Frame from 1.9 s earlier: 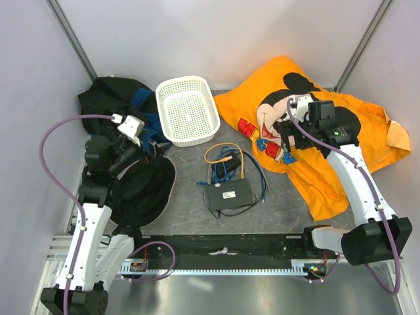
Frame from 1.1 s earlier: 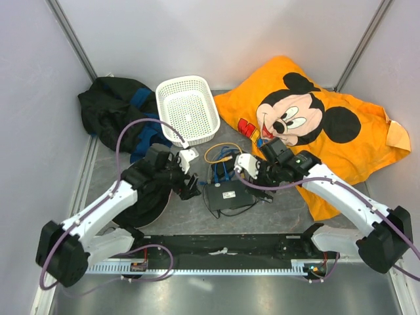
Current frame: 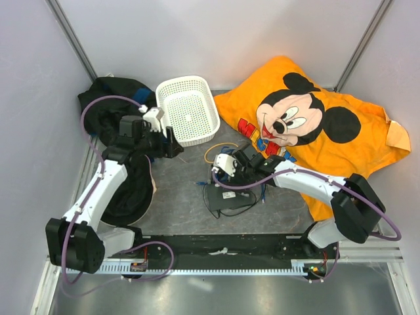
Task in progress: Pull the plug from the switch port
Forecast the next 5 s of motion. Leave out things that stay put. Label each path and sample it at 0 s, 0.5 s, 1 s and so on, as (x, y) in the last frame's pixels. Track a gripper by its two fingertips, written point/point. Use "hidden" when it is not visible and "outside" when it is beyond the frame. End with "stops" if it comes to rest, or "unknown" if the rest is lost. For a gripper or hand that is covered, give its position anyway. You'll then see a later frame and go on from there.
black network switch: (230, 195) (230, 195) (230, 195) (227, 186) (220, 179) (220, 181) (220, 182) (219, 180) (218, 173) stops
black power adapter: (226, 165) (226, 165) (226, 165) (221, 159) (198, 159) (198, 161) (198, 161) (198, 161) (193, 163) stops
thin black power cord: (226, 205) (226, 205) (226, 205) (223, 198) (224, 187) stops
yellow ethernet cable: (224, 155) (224, 155) (224, 155) (221, 149) (212, 152) (212, 152) (213, 152) (211, 152) (209, 150) (208, 153) (207, 154)
blue ethernet cable: (241, 168) (241, 168) (241, 168) (234, 161) (210, 159) (210, 161) (210, 161) (208, 160) (205, 158) stops
blue ethernet cable: (220, 169) (220, 169) (220, 169) (215, 164) (198, 172) (198, 173) (198, 174) (196, 172) stops
grey ethernet cable: (238, 167) (238, 167) (238, 167) (230, 161) (202, 166) (201, 167) (201, 167) (200, 167) stops
robot's left gripper: (169, 147)/(182, 149) (195, 165)/(205, 166) (203, 170)/(209, 170) (207, 167)/(207, 167) (190, 180)/(194, 180) (187, 171)/(197, 171) (188, 171)/(197, 171) (188, 180)/(191, 180) (193, 182)/(193, 182) (189, 165)/(199, 167) (204, 164)/(204, 164)
robot's right gripper: (239, 190)/(244, 169) (243, 199)/(243, 177) (242, 204)/(239, 182) (240, 195)/(238, 173) (233, 157)/(239, 138) (230, 149)/(243, 132) (221, 186)/(236, 181) (219, 177)/(235, 176) (211, 160)/(225, 158) (221, 151)/(235, 144) (246, 172)/(253, 158)

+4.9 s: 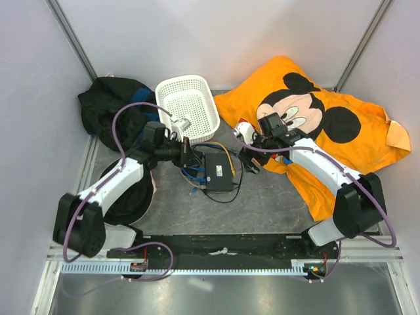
thin black power cord: (224, 186) (224, 186) (225, 185) (228, 178) (228, 180) stops
robot's left gripper: (202, 162)/(202, 162) (210, 172)/(210, 172) (203, 175)/(203, 175) (203, 175)/(203, 175) (209, 168)/(209, 168) (214, 168)/(214, 168) (214, 167)/(214, 167) (214, 164)/(214, 164) (213, 163)/(213, 163) (218, 164)/(218, 164) (221, 164)/(221, 164)
robot's right gripper: (245, 170)/(253, 155) (232, 174)/(236, 164) (230, 173)/(234, 164) (240, 150)/(247, 140) (237, 156)/(241, 146) (236, 179)/(237, 172) (235, 180)/(236, 174) (235, 182)/(235, 176) (235, 178)/(235, 178) (237, 178)/(237, 178) (242, 175)/(242, 175)

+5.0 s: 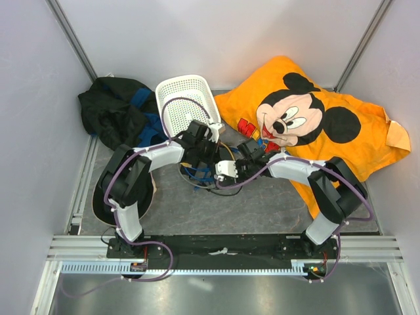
black network switch: (226, 169) (231, 166) (231, 167) (229, 168) (222, 171) (217, 173) (217, 171) (217, 170) (217, 168) (217, 169) (227, 163)
black power adapter: (194, 165) (196, 166) (196, 166) (196, 166) (191, 164) (188, 163) (187, 163) (186, 163) (186, 162) (186, 162) (196, 168)
thin black power cord: (226, 181) (230, 178) (231, 179) (231, 179) (225, 182) (222, 185) (224, 184) (226, 181) (227, 171) (237, 164) (251, 160)
blue ethernet cable: (208, 158) (211, 158) (211, 158) (211, 159) (205, 159) (201, 159) (201, 159) (200, 159) (200, 158) (199, 157) (207, 155)
robot's left gripper: (221, 164)/(221, 164) (225, 162)/(225, 162) (223, 167)/(223, 167) (216, 182)/(216, 182) (210, 174)/(210, 174) (213, 180)/(213, 180) (214, 177)/(214, 177) (214, 157)/(214, 157) (199, 122)/(205, 124) stops
robot's right gripper: (242, 175)/(242, 175) (247, 171)/(247, 171) (248, 176)/(248, 176) (248, 176)/(248, 176) (232, 184)/(232, 184) (232, 184)/(232, 184) (249, 176)/(249, 176) (250, 166)/(250, 166) (237, 124)/(237, 124) (286, 89)/(286, 89) (364, 75)/(364, 75)

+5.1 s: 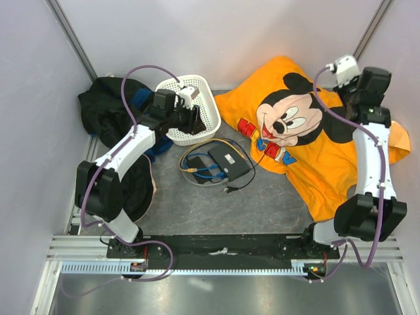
thin black power cord: (255, 159) (246, 167) (250, 180) stops
robot's left gripper: (200, 125)/(205, 128) (199, 134)/(204, 137) (198, 136)/(204, 139) (199, 143)/(206, 145) (200, 151)/(206, 151) (198, 154)/(205, 153) (197, 155)/(204, 154) (196, 156)/(203, 156) (196, 156)/(203, 156) (197, 156)/(204, 156) (207, 155)/(212, 154)
robot's right gripper: (350, 92)/(350, 92) (285, 144)/(291, 139) (263, 141)/(276, 130) (227, 156)/(237, 147) (223, 159)/(237, 149) (223, 170)/(237, 159) (219, 165)/(233, 154) (219, 165)/(232, 153) (220, 166)/(234, 154) (221, 166)/(236, 154) (224, 161)/(236, 154)

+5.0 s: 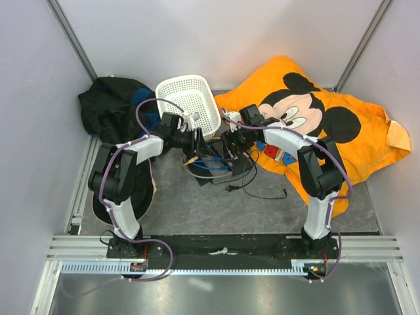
blue ethernet cable: (206, 161) (203, 166) (202, 167) stops
robot's left gripper: (208, 155)/(213, 154) (216, 160)/(220, 157) (214, 164)/(218, 161) (208, 161)/(214, 161) (212, 163)/(216, 163) (212, 164)/(216, 165) (212, 167)/(217, 172) (210, 166)/(215, 169) (215, 167)/(217, 169) stops

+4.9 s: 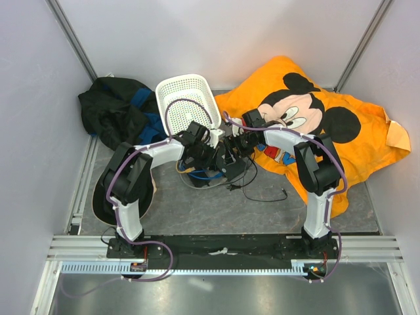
yellow ethernet cable: (205, 153) (203, 154) (200, 156) (197, 156) (200, 152) (203, 149) (203, 149) (201, 149) (197, 151) (190, 155) (191, 154)
blue ethernet cable: (207, 156) (205, 157) (201, 159) (199, 160) (200, 158) (201, 155) (200, 154) (198, 154) (193, 155) (185, 157) (180, 135)
grey ethernet cable: (199, 169) (199, 170) (196, 172) (196, 171) (200, 167) (204, 162) (204, 170) stops
robot's left gripper: (215, 168)/(216, 169) (214, 169)/(215, 169) (210, 171)/(211, 171) (208, 171)/(209, 172) (219, 162)/(220, 163) (222, 161)/(223, 161) (223, 158)/(224, 157) (219, 157)/(220, 157) (207, 163)/(208, 163) (181, 162)/(182, 163) (185, 84)/(186, 85)
robot's right gripper: (226, 167)/(237, 162) (225, 167)/(236, 162) (221, 167)/(231, 163) (219, 167)/(230, 163) (248, 174)/(261, 162) (236, 183)/(242, 161) (238, 177)/(244, 157) (236, 177)/(244, 157) (234, 166)/(247, 152) (233, 164)/(247, 153) (218, 140)/(229, 126)

